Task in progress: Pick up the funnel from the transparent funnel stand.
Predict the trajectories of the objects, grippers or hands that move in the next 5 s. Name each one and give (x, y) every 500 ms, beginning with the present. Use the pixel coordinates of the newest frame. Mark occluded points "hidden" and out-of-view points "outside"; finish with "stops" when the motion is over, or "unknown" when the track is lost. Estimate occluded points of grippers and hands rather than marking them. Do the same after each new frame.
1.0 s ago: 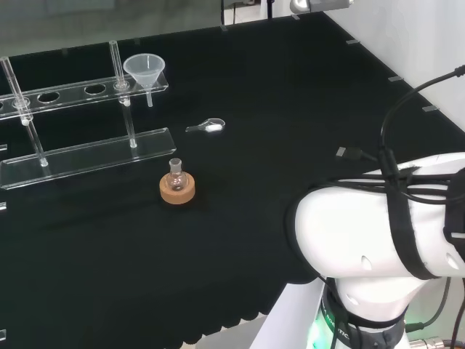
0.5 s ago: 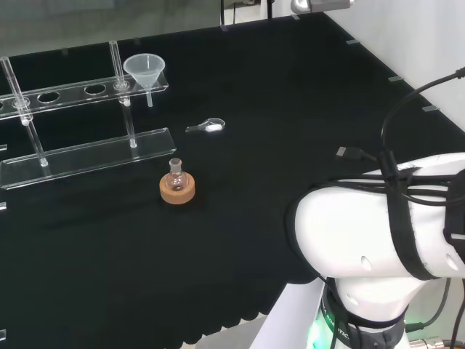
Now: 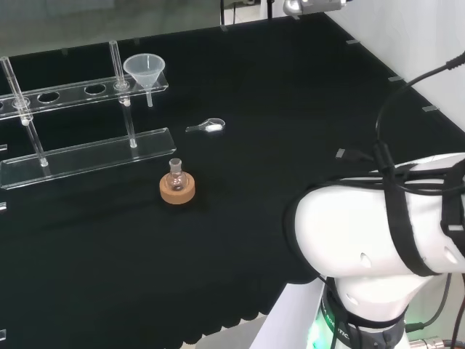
robot's hand: outside outside outside outside (154, 12) (134, 35) (126, 44) (130, 54) (132, 59) (131, 61) (134, 66)

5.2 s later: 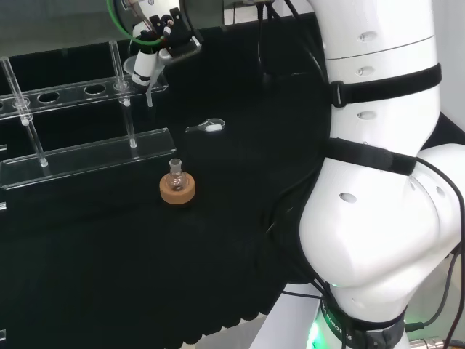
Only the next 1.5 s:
translucent plastic funnel: (145, 74) (145, 74) (144, 64) (142, 49)
robot's hand: (136, 68) (142, 68) (146, 63) (145, 49)

